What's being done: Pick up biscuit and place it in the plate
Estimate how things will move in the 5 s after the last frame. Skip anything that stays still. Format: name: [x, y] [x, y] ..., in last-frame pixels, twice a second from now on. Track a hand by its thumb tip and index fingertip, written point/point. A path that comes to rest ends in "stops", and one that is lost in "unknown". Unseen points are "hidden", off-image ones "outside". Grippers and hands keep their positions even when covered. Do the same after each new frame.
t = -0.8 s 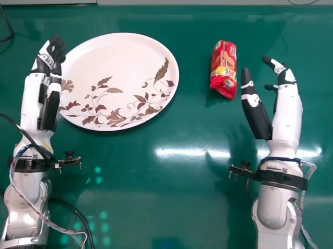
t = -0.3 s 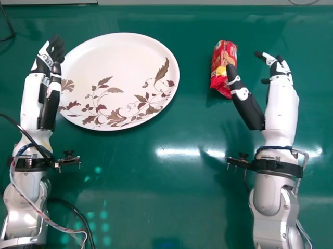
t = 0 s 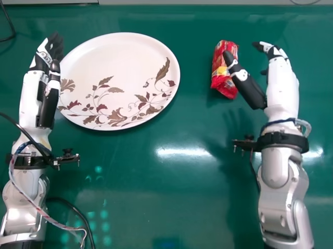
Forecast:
red biscuit packet: [226, 71] [226, 71] [226, 71] [226, 71] [226, 71] [226, 71] [227, 67] [228, 61] [227, 56] [235, 36] [199, 26]
left robot hand: [55, 60]/[55, 35] [68, 42]/[60, 20] [71, 40]/[63, 18] [76, 42]/[69, 18] [79, 43]/[73, 19] [80, 43]/[73, 18] [78, 41]/[71, 15] [75, 40]/[69, 12] [72, 39]/[67, 11] [72, 39]/[68, 14] [73, 39]/[68, 16]
right robot hand: [225, 52]/[253, 44] [220, 45]/[243, 43] [215, 69]/[245, 61] [222, 69]/[254, 58] [220, 68]/[253, 55] [216, 76]/[245, 61] [217, 77]/[241, 60] [220, 76]/[238, 57] [219, 72]/[236, 52] [224, 48]/[247, 28] [189, 39]/[213, 17]

